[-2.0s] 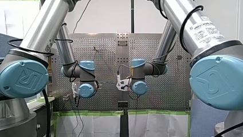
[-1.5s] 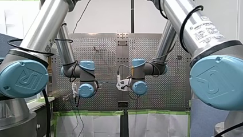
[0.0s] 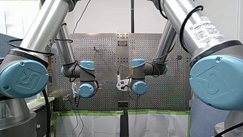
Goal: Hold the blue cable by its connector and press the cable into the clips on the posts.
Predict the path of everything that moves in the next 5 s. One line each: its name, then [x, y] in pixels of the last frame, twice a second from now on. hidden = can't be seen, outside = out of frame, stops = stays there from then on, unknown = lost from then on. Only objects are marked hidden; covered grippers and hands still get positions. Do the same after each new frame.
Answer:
blue cable: [86, 98] [86, 98] [86, 98] [86, 98] [86, 98] [85, 100] [83, 103] [83, 102] [84, 98] [85, 93] [84, 88]
robot's left gripper: [96, 83] [96, 83] [96, 83] [96, 83] [96, 83] [93, 86] [90, 96] [91, 94] [90, 88] [91, 76] [91, 62]
robot's right gripper: [129, 81] [129, 81] [129, 81] [129, 81] [130, 85] [130, 85] [130, 85] [130, 82] [129, 74] [128, 64] [125, 63]

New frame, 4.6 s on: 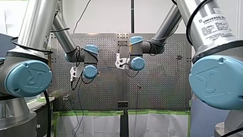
blue cable: [85, 92] [84, 87] [81, 83] stops
robot's left gripper: [91, 73] [91, 59] [89, 50] [90, 47] [90, 50] [91, 50] [91, 50] [89, 49] [88, 50] stops
robot's right gripper: [128, 64] [125, 62] [122, 56] [119, 51] stops

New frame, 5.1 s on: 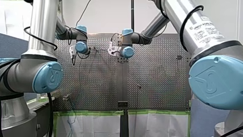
blue cable: [81, 83] [81, 83] [81, 83] [82, 83] [83, 83] [84, 83] [85, 82] stops
robot's left gripper: [88, 51] [89, 50] [88, 52] [87, 53] [86, 55] [85, 56] [86, 57] [89, 52] [90, 51] [93, 45] [89, 42]
robot's right gripper: [118, 52] [120, 53] [122, 54] stops

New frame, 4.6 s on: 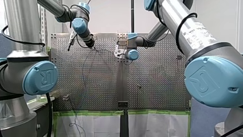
robot's left gripper: [93, 44] [89, 41] [88, 39] [87, 39] [89, 41] [95, 40] [100, 41] [101, 47] [101, 46] [102, 49] [104, 48]

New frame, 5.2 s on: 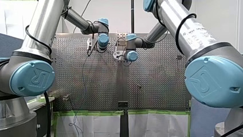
robot's left gripper: [103, 47] [103, 45] [103, 45] [104, 45] [107, 48] [109, 56] [110, 60] [110, 68] [108, 71] [109, 78] [111, 85]
robot's right gripper: [122, 56] [122, 56] [122, 57] [122, 57] [123, 57] [127, 61] [129, 65] [131, 70] [132, 77] [134, 83] [140, 87]

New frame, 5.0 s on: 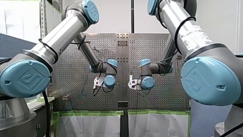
blue cable: [88, 81] [89, 81] [90, 81] [91, 81] [92, 81] [92, 81] stops
robot's left gripper: [111, 85] [114, 86] [117, 91] [120, 90] [125, 90] [131, 89] [134, 92] [137, 84] [137, 83] [138, 89] [135, 89]
robot's right gripper: [140, 87] [144, 93] [149, 93] [153, 92] [152, 90] [156, 90] [157, 88] [158, 88] [160, 92] stops

